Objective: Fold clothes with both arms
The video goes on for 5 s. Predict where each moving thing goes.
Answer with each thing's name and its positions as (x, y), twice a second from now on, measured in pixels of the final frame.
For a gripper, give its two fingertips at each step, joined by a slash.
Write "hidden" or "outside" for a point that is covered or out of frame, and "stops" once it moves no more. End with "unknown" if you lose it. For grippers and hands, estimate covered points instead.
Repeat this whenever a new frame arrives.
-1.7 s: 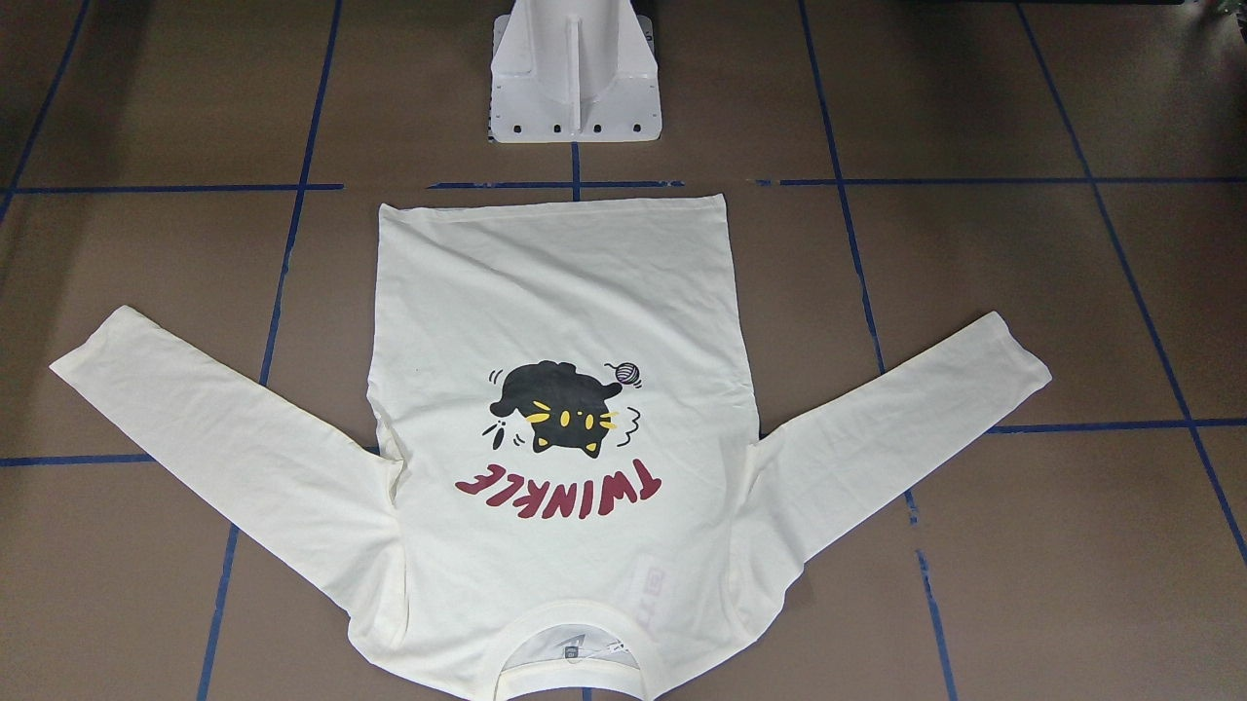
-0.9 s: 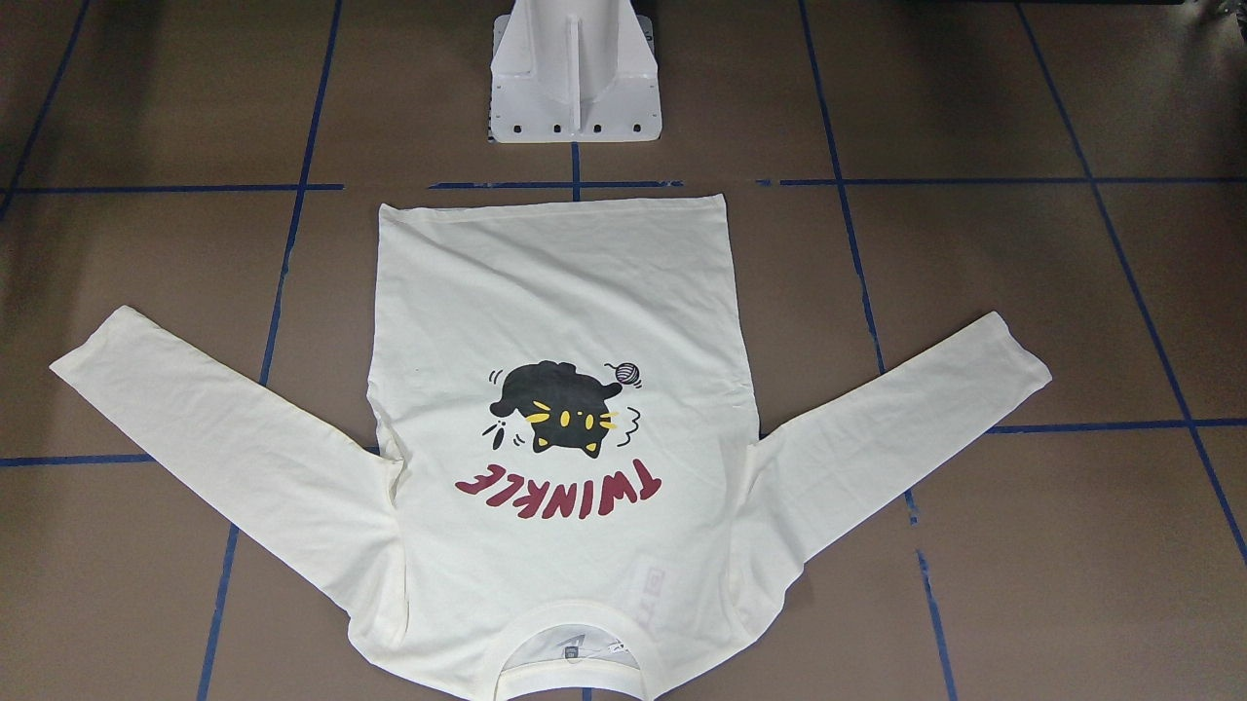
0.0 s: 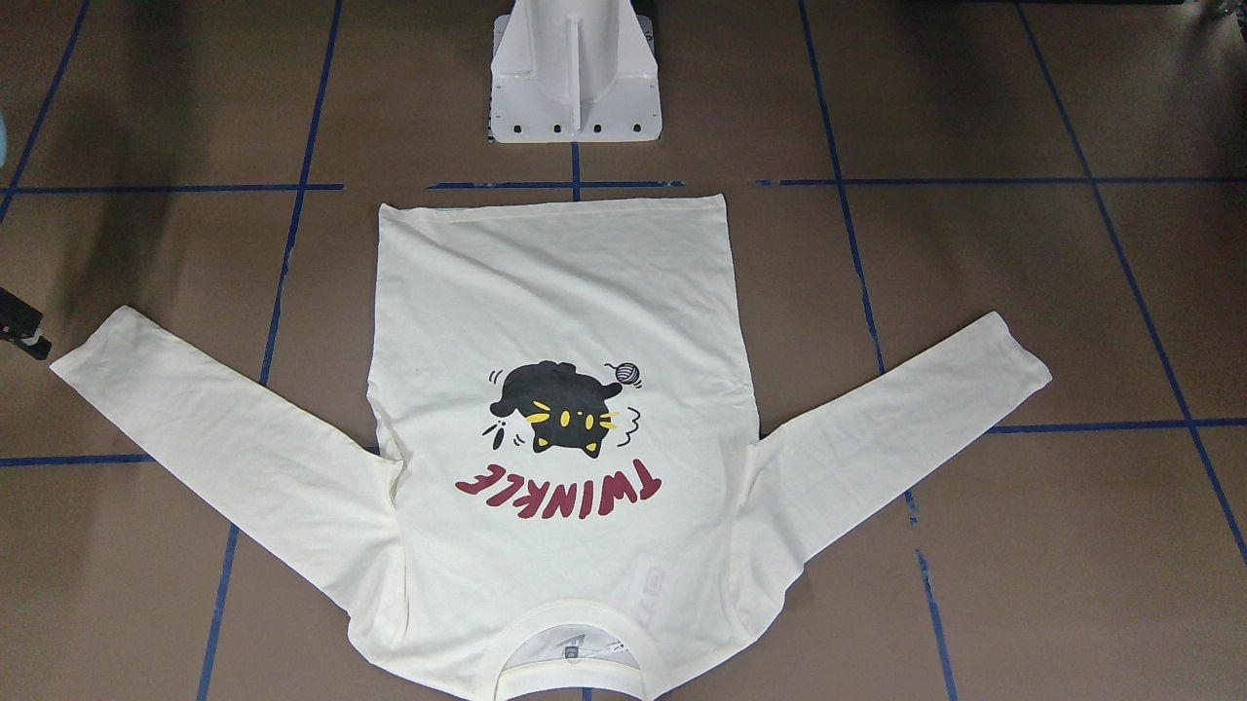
white long-sleeved shirt: (561, 444) (561, 444) (561, 444) (561, 444) (561, 444) (561, 444) (561, 444) (571, 446) (584, 449) (598, 451) (602, 450)
robot's right gripper: (45, 356)/outside (90, 353)/(18, 356) (113, 338)/(43, 342) (132, 336)/(63, 341) (131, 336)/(63, 340) (127, 340)/(88, 343) (119, 339)/(116, 339) (130, 359)/(127, 359) (252, 429)/(249, 429) (475, 437)/(472, 438) (652, 363)/(649, 364)

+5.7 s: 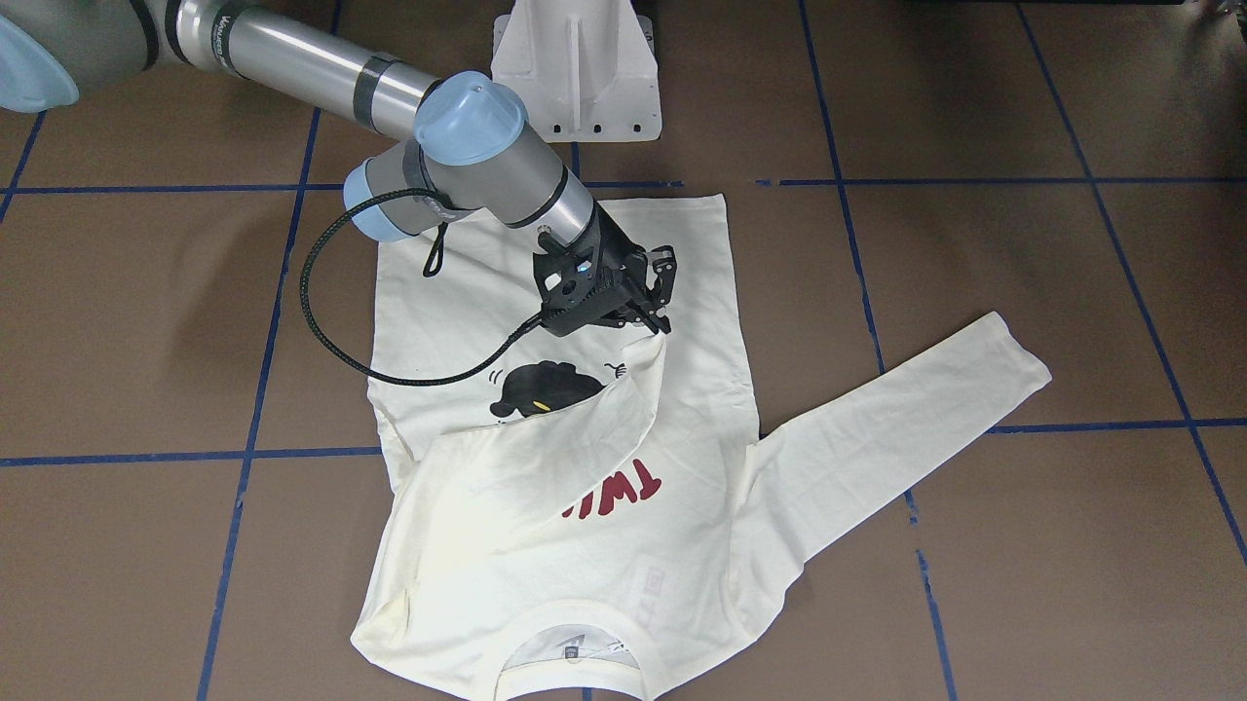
robot's left gripper: outside outside outside outside outside outside outside/(1212, 396) (1167, 385)/(1102, 392) (1064, 354)/(1010, 369) (1049, 343)/(996, 360) (1051, 343)/(999, 360)
robot's right gripper: (671, 331)/(668, 333) (685, 320)/(683, 322) (697, 317)/(695, 319) (698, 315)/(695, 317) (743, 308)/(706, 332) (763, 311)/(692, 341) (645, 340)/(564, 353) (394, 388)/(307, 395) (280, 393)/(192, 404) stops

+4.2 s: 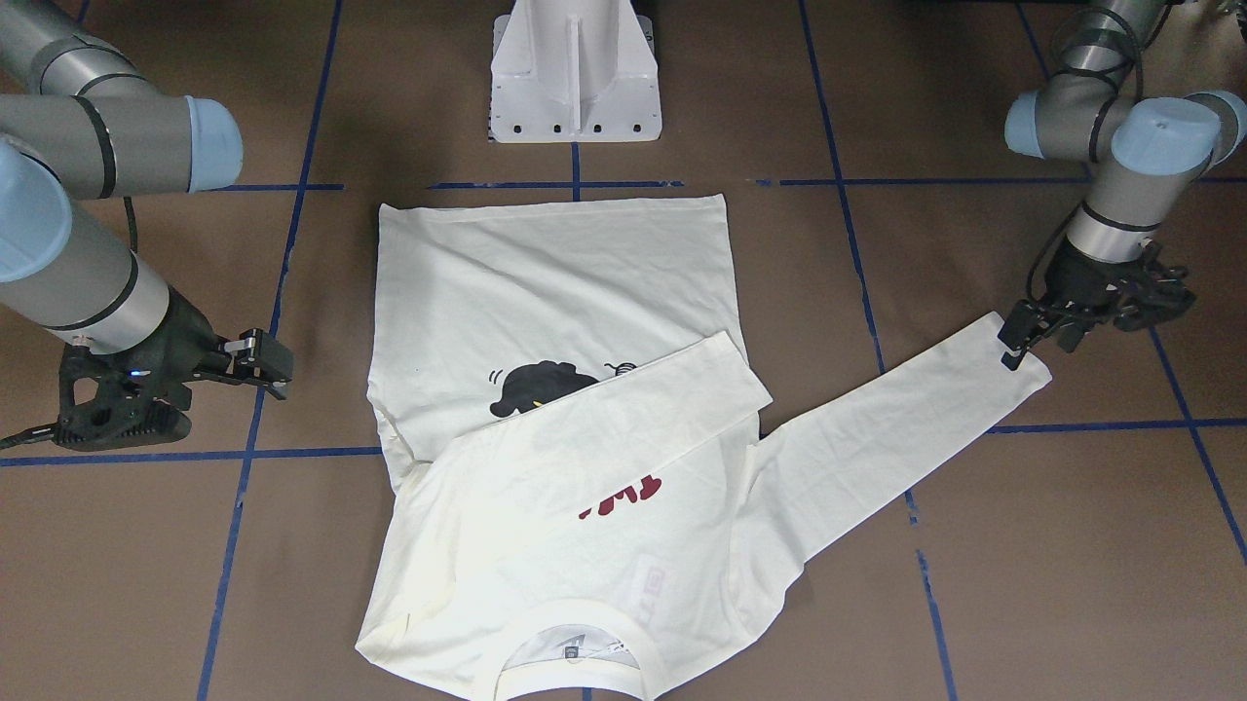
white long-sleeved shirt: (606, 448) (606, 448) (606, 448) (606, 448) (604, 449) (600, 450) (596, 452) (582, 452) (569, 451) stops
robot's left gripper: (1054, 348)/(1001, 364) (1050, 343)/(997, 360) (1050, 344)/(999, 360) (1033, 354)/(1010, 361) (1019, 357)/(1017, 358) (991, 352)/(990, 352) (917, 405)/(916, 405) (780, 395)/(778, 395) (591, 339)/(590, 339) (444, 375)/(442, 375) (420, 407)/(418, 408)
robot's right gripper: (276, 393)/(188, 403) (276, 392)/(188, 403) (279, 390)/(191, 401) (281, 385)/(194, 397) (280, 385)/(193, 396) (247, 369)/(160, 379) (163, 341)/(78, 345) (123, 329)/(42, 331) stops

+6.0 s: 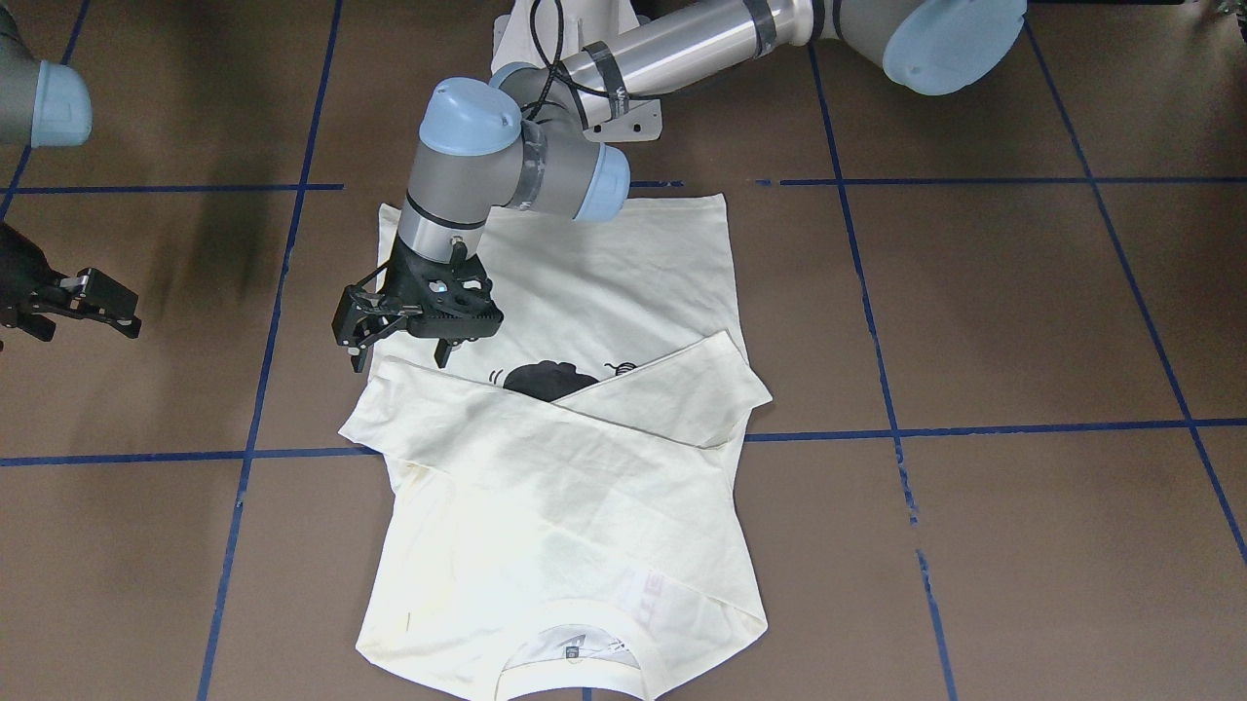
robot's left gripper: (446, 366)/(370, 369) (600, 350)/(528, 350) (750, 268)/(677, 258) (766, 252)/(693, 242) (765, 252)/(692, 241) (765, 253)/(692, 243) (766, 255)/(693, 246) (768, 260)/(696, 252) (765, 263)/(697, 259) (753, 225)/(699, 229) (726, 198)/(683, 209)
robot's right gripper: (152, 334)/(74, 336) (291, 308)/(219, 304) (407, 236)/(346, 234) (413, 210)/(359, 207) (416, 210)/(372, 208) (411, 218)/(370, 217) (409, 223)/(375, 221) (395, 222)/(393, 222) (402, 207)/(400, 207) (409, 193)/(407, 194) (411, 193)/(410, 193)

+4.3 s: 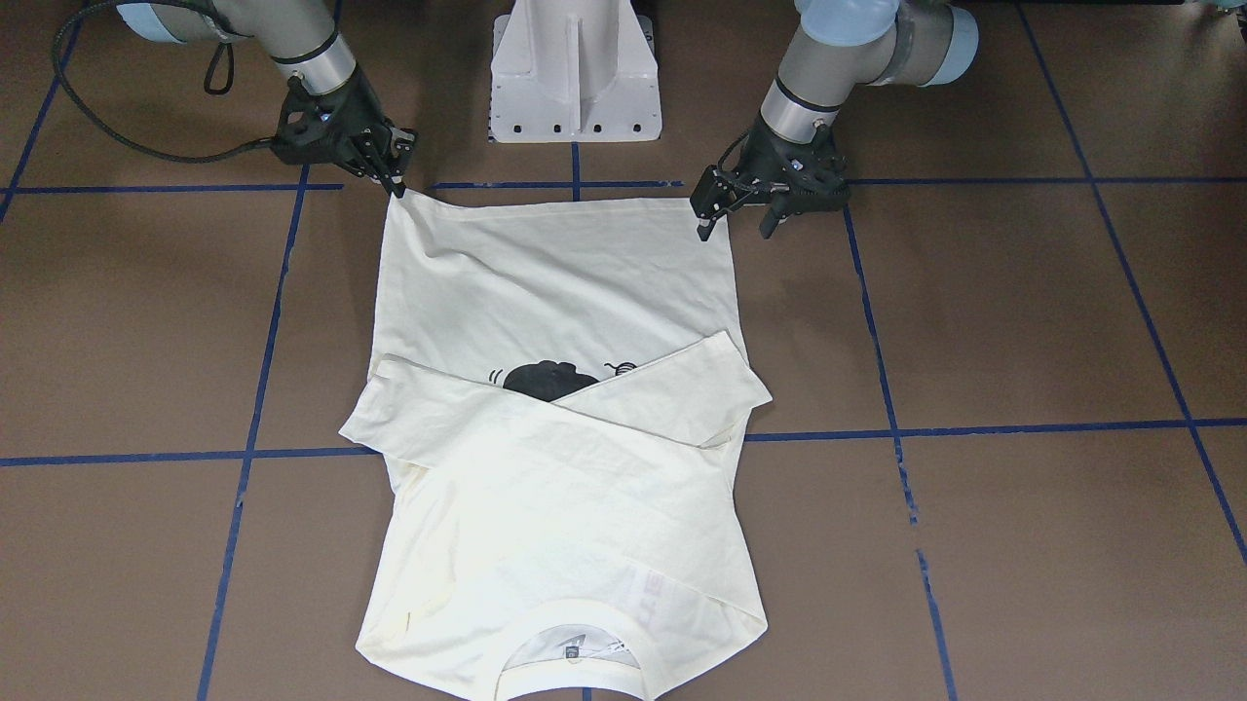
white long-sleeved shirt: (561, 446) (561, 446) (561, 446) (561, 446) (561, 446) (561, 446) (565, 427) (577, 366) (585, 353) (590, 379) (594, 405)
robot's left gripper: (762, 244)/(702, 244) (734, 204)/(688, 213) (722, 197)/(681, 208) (734, 206)/(696, 217) (733, 205)/(699, 215) (715, 210)/(714, 210) (725, 189)/(724, 189) (753, 135)/(752, 135) (750, 83)/(749, 83) (776, 130)/(775, 130) (802, 256)/(800, 256)
robot's right gripper: (404, 197)/(403, 198) (412, 191)/(410, 192) (410, 194)/(409, 194) (410, 195)/(408, 195) (408, 196)/(407, 196) (406, 196)/(405, 196) (402, 186)/(401, 186) (383, 141)/(381, 141) (391, 109)/(389, 109) (394, 208)/(393, 208) (383, 345)/(381, 345)

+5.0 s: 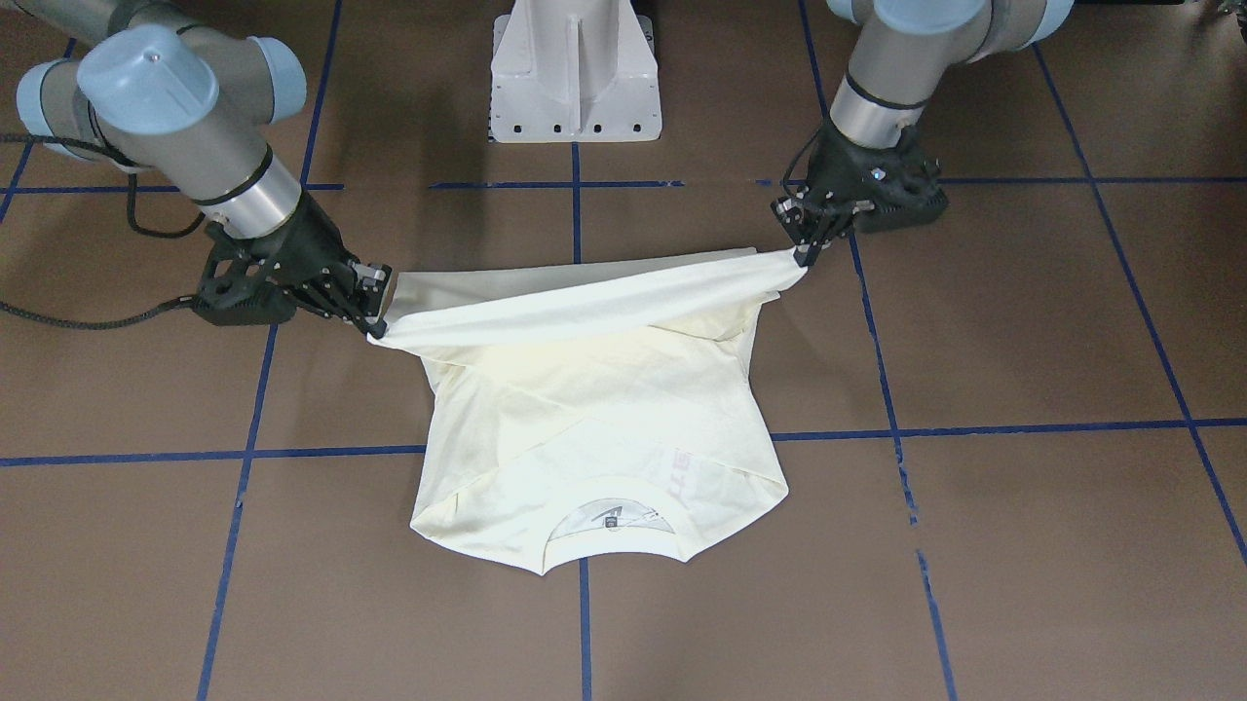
white long-sleeved shirt: (594, 405) (597, 413) (600, 420) (602, 425) (600, 427) stops
robot's left gripper: (802, 259)/(801, 259) (835, 377)/(834, 377) (841, 446)/(840, 446) (831, 452)/(830, 452) (826, 457)/(825, 458) (823, 466)/(822, 467) (824, 468)/(823, 469) (822, 468)/(819, 469) (845, 457)/(800, 471) (862, 427)/(794, 447) (857, 412)/(788, 429)
robot's right gripper: (383, 347)/(382, 347) (389, 445)/(387, 445) (396, 485)/(394, 485) (408, 496)/(406, 496) (399, 507)/(397, 507) (391, 527)/(389, 527) (393, 530)/(392, 529) (401, 530)/(387, 527) (451, 478)/(391, 470) (451, 405)/(381, 402) (428, 387)/(362, 383)

